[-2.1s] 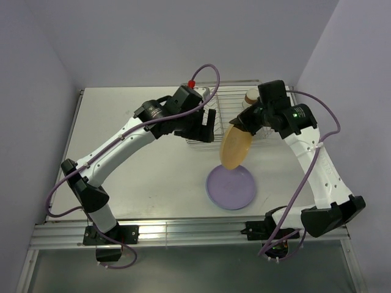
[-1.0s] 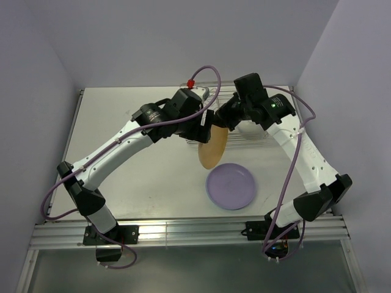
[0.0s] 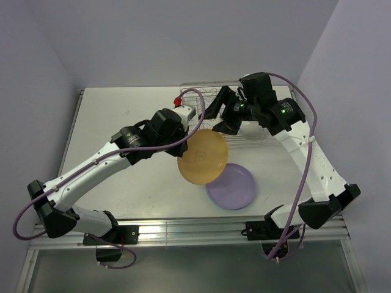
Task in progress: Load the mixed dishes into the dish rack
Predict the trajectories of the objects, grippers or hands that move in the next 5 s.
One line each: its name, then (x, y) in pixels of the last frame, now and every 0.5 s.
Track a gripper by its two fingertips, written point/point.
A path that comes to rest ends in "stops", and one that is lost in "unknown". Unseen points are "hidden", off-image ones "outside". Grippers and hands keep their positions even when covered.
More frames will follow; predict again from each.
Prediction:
orange plate: (203, 156) (190, 141) (191, 97) (203, 92) (205, 85) (206, 84) (208, 84) (209, 94) (210, 98) stops
robot's left gripper: (185, 146)/(186, 147) (174, 130)/(175, 131) (175, 87)/(176, 88) (191, 80)/(192, 81) (193, 74)/(193, 75) (193, 75)/(194, 76) (195, 75)/(196, 76) (195, 86)/(196, 87) (193, 79)/(206, 94) (185, 70)/(203, 79) (191, 99)/(207, 103)
robot's right gripper: (200, 117)/(213, 128) (220, 132)/(235, 140) (231, 131)/(246, 137) (237, 136)/(253, 142) (246, 131)/(261, 138) (247, 128)/(262, 136) (247, 127)/(262, 134) (248, 127)/(263, 135) (248, 127)/(263, 135) (247, 150)/(261, 157) (249, 192)/(259, 199)

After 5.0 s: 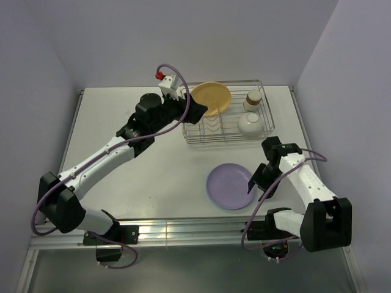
purple plate: (231, 186) (233, 182) (238, 169) (237, 160) (234, 154) (234, 146) (236, 153) (234, 150) (228, 140) (213, 109) (203, 93)
robot's left gripper: (191, 102)/(206, 106) (187, 106)/(202, 111) (188, 108)/(203, 114) (206, 120)/(219, 126) (215, 133)/(222, 138) (218, 143)/(222, 147) (211, 125)/(219, 134) (215, 134)/(220, 141) (215, 132)/(216, 133) (199, 98)/(200, 100) (188, 86)/(189, 88)
robot's right gripper: (249, 193)/(259, 200) (252, 192)/(254, 194) (259, 180)/(259, 180) (259, 173)/(259, 173) (256, 164)/(256, 164) (257, 152)/(257, 152) (261, 169)/(261, 169) (258, 160)/(258, 160) (249, 144)/(262, 151) (247, 165)/(263, 173) (249, 170)/(264, 176)

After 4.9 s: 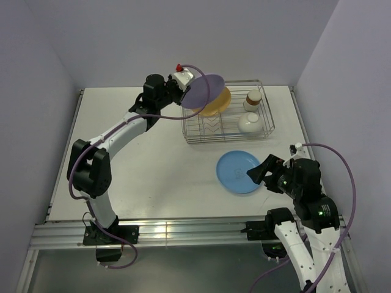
purple plate: (203, 92) (201, 98) (209, 107) (215, 109) stops
blue plate: (239, 172) (239, 172) (239, 172) (239, 172) (239, 172) (236, 168) (234, 160) (235, 153) (231, 152) (217, 118) (211, 106)
robot's left gripper: (188, 85)/(190, 87) (189, 91)/(190, 93) (194, 99)/(195, 101) (204, 95)/(213, 110) (184, 80)/(202, 92) (173, 84)/(194, 95) (182, 102)/(199, 110) (209, 138)/(218, 147) (212, 147)/(212, 147) (187, 101)/(188, 102) (187, 102)/(188, 104)
robot's right gripper: (248, 171)/(263, 177) (250, 169)/(264, 176) (251, 170)/(265, 178) (252, 170)/(265, 178) (246, 178)/(260, 191) (249, 186)/(254, 192) (251, 169)/(251, 169) (256, 165)/(256, 165) (248, 159)/(262, 166) (252, 171)/(262, 177) (261, 180)/(261, 180)

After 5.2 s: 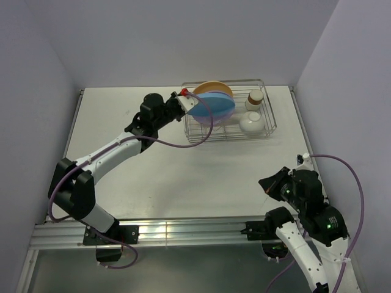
blue plate: (210, 105) (214, 107) (218, 113) (221, 116) (220, 117) (220, 119) (220, 121) (220, 121) stops
robot's left gripper: (191, 98)/(192, 100) (193, 100)/(194, 101) (202, 107)/(203, 108) (204, 109)/(204, 110) (203, 112)/(204, 113) (203, 116)/(204, 117) (203, 118)/(204, 118) (203, 119)/(204, 120) (201, 120)/(202, 121) (192, 123)/(197, 127) (189, 121)/(198, 127)
robot's right gripper: (260, 180)/(260, 180) (259, 182)/(259, 182) (259, 183)/(259, 183) (259, 184)/(259, 184) (259, 184)/(259, 184) (259, 185)/(259, 185) (259, 186)/(259, 186) stops

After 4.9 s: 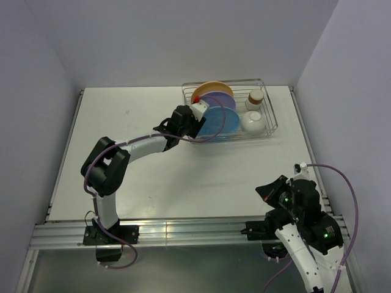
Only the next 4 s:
robot's left gripper: (189, 121)/(198, 127) (188, 122)/(198, 128) (187, 123)/(197, 130) (183, 125)/(195, 132) (180, 132)/(192, 138) (178, 153)/(185, 160) (174, 167)/(171, 174) (141, 181)/(127, 205) (145, 182)/(132, 204)
robot's right gripper: (257, 188)/(257, 188) (257, 189)/(257, 189) (258, 189)/(258, 189) (257, 190)/(257, 190) (257, 185)/(257, 185) (248, 174)/(248, 174) (246, 167)/(246, 167) (241, 172)/(242, 174) (236, 174)/(238, 176)

